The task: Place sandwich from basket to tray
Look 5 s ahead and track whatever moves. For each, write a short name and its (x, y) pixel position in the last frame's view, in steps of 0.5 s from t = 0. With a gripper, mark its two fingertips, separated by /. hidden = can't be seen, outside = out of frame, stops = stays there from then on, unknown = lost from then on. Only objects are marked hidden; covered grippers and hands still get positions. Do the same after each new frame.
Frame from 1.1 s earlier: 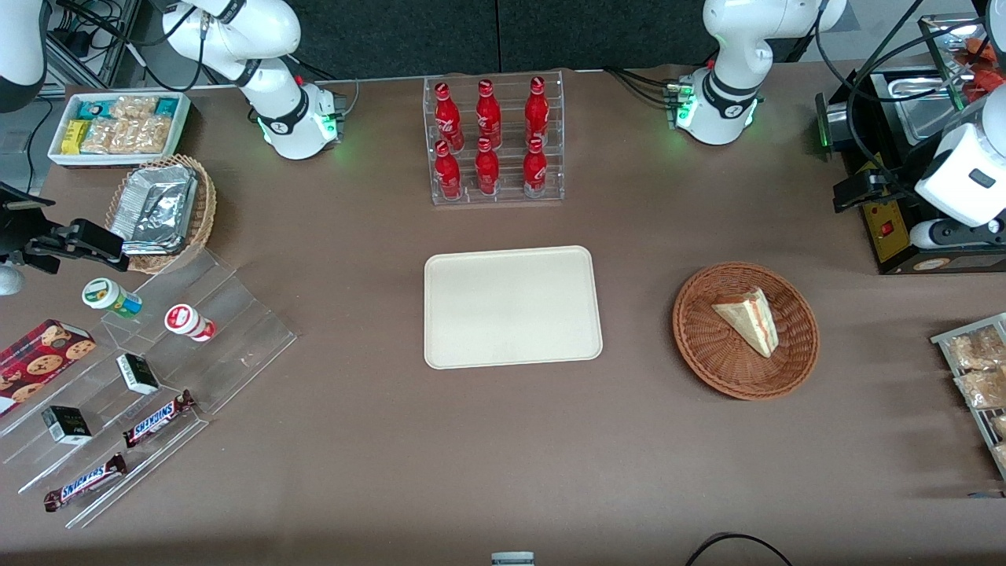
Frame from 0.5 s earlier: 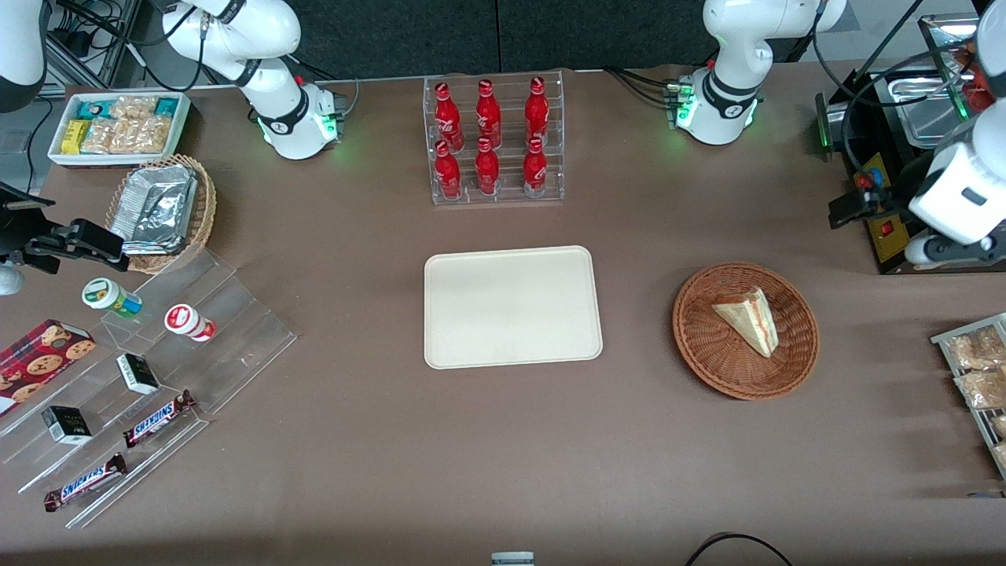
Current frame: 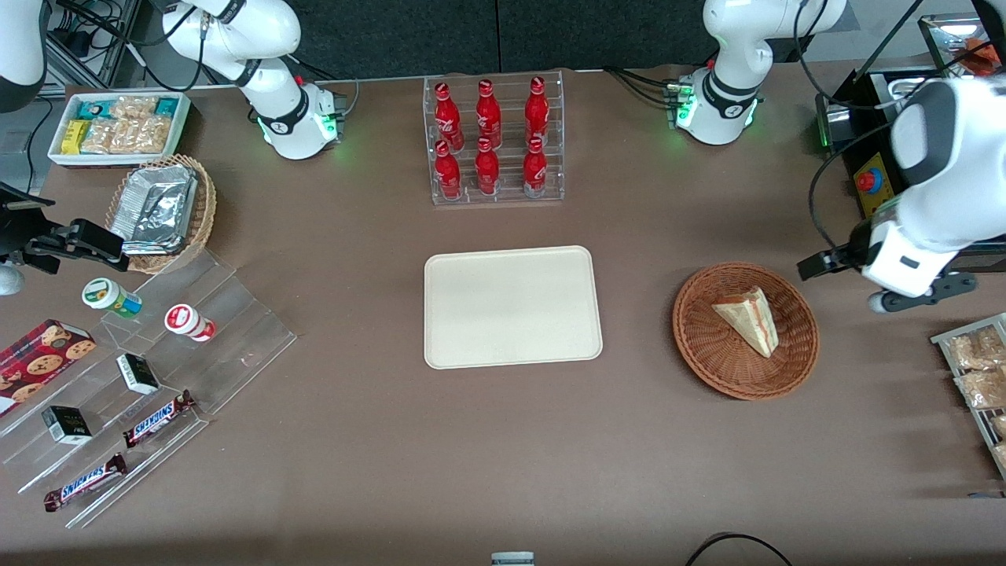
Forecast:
triangular sandwich: (750, 319) (750, 319) (750, 319) (749, 319) (744, 312) (736, 307) (663, 307) (589, 308) (533, 308) (516, 308) (517, 308)
gripper: (803, 275)/(853, 260) (776, 296)/(811, 269) (751, 312)/(784, 286) (735, 324)/(766, 298) (738, 311)/(752, 300) (731, 291)/(738, 287) (665, 281)/(673, 280) (584, 285)/(592, 285) (524, 290)/(531, 290) (517, 292)/(524, 291) (510, 291)/(529, 290)

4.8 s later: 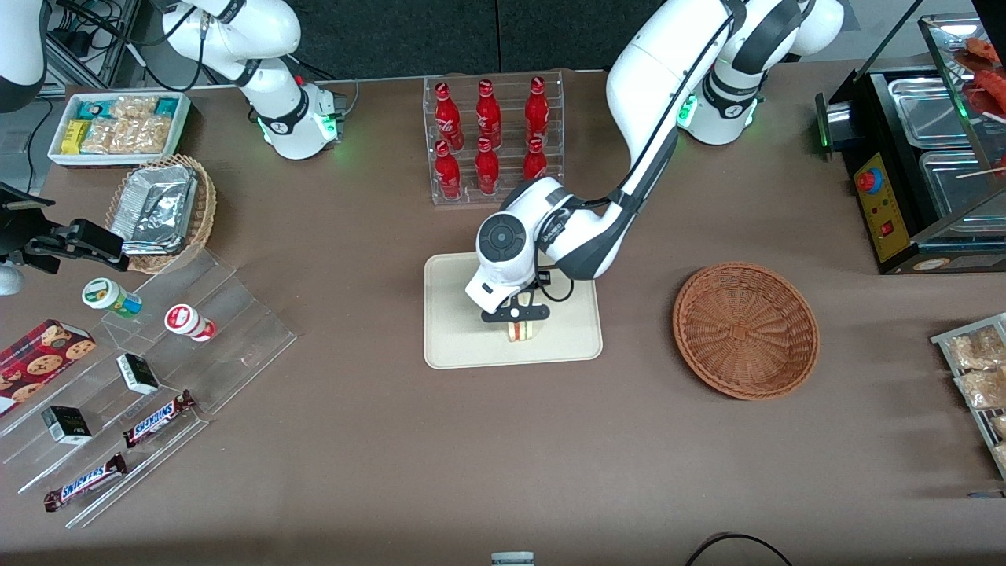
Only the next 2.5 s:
gripper: (515, 291)/(524, 290) (498, 295)/(534, 292) (543, 318)/(589, 307) (640, 331)/(690, 319) (709, 321)/(762, 312) (797, 272)/(854, 269)

